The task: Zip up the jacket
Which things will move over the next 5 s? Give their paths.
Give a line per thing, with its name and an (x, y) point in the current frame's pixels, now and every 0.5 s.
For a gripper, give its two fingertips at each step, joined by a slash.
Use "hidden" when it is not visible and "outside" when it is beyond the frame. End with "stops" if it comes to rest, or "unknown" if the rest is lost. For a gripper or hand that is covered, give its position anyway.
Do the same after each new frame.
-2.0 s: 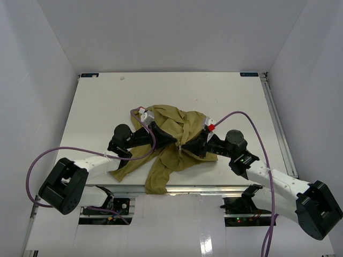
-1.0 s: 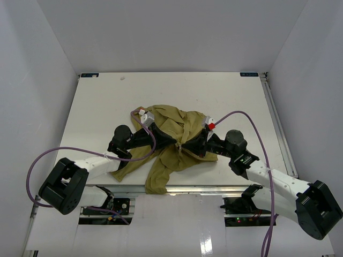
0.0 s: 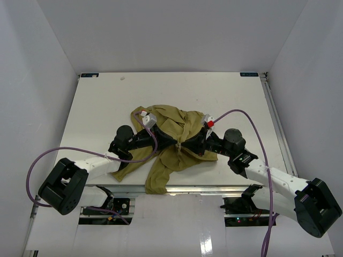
robot's left gripper: (177, 141)/(177, 141) (177, 140)/(179, 144) (178, 142)/(179, 147) (179, 143)/(179, 145) (180, 143)/(180, 143) (181, 146)/(181, 146) (182, 147)/(182, 147) (183, 148)/(183, 148) (184, 148)/(184, 148) (184, 148)/(185, 151) (183, 145)/(185, 152)

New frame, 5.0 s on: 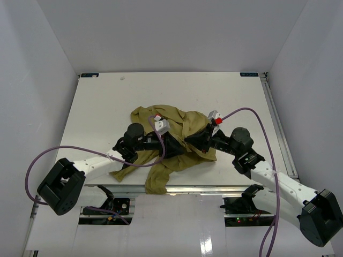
robot's left gripper: (183, 145)/(185, 152) (182, 142)/(184, 148) (183, 142)/(185, 148) (184, 145)/(184, 145) stops
robot's right gripper: (184, 138)/(184, 138) (184, 139)/(184, 139) (184, 139)/(184, 139) (184, 139)/(184, 139) (183, 140)/(183, 140) (182, 139)/(182, 139) (181, 138)/(181, 138) (186, 136)/(189, 132) (187, 142)/(189, 139) (183, 146)/(186, 143) (182, 146)/(185, 143)

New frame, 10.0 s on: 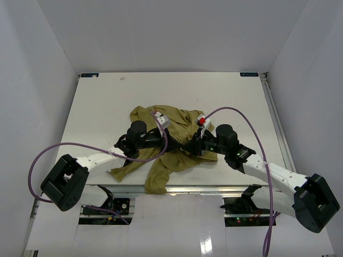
robot's left gripper: (182, 145)/(182, 145) (182, 145)/(182, 145) (181, 143)/(181, 143) (179, 140)/(179, 140) (180, 143)/(180, 143) (181, 145)/(181, 145) (183, 150)/(183, 150) (183, 153)/(183, 153) stops
robot's right gripper: (182, 147)/(183, 146) (182, 146)/(182, 146) (180, 143)/(180, 143) (178, 140)/(178, 140) (176, 135)/(176, 135) (175, 130)/(175, 130) (176, 118)/(180, 115) (180, 144)/(183, 131) (177, 146)/(180, 134) (177, 143)/(178, 141) (178, 140)/(178, 140)

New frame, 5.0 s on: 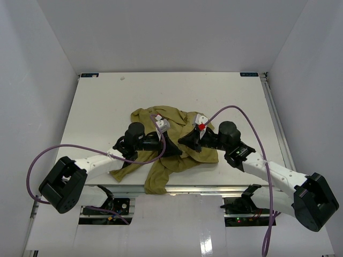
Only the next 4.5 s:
olive green jacket: (167, 143) (167, 143) (171, 141) (185, 132) (177, 120) (166, 119) (161, 123) stops
robot's left gripper: (182, 153)/(182, 153) (182, 152)/(182, 152) (182, 151)/(182, 151) (180, 150)/(180, 150) (137, 113)/(137, 113) (118, 107)/(118, 107) (113, 106)/(113, 106) (111, 109)/(123, 102) (159, 114)/(173, 119) (154, 124)/(167, 131)
robot's right gripper: (178, 140)/(178, 140) (174, 132)/(174, 132) (180, 101)/(180, 101) (202, 76)/(202, 76) (222, 67)/(222, 67) (216, 79)/(216, 79) (218, 91)/(218, 91) (215, 95)/(224, 95) (197, 109)/(211, 109) (215, 120)/(232, 120)

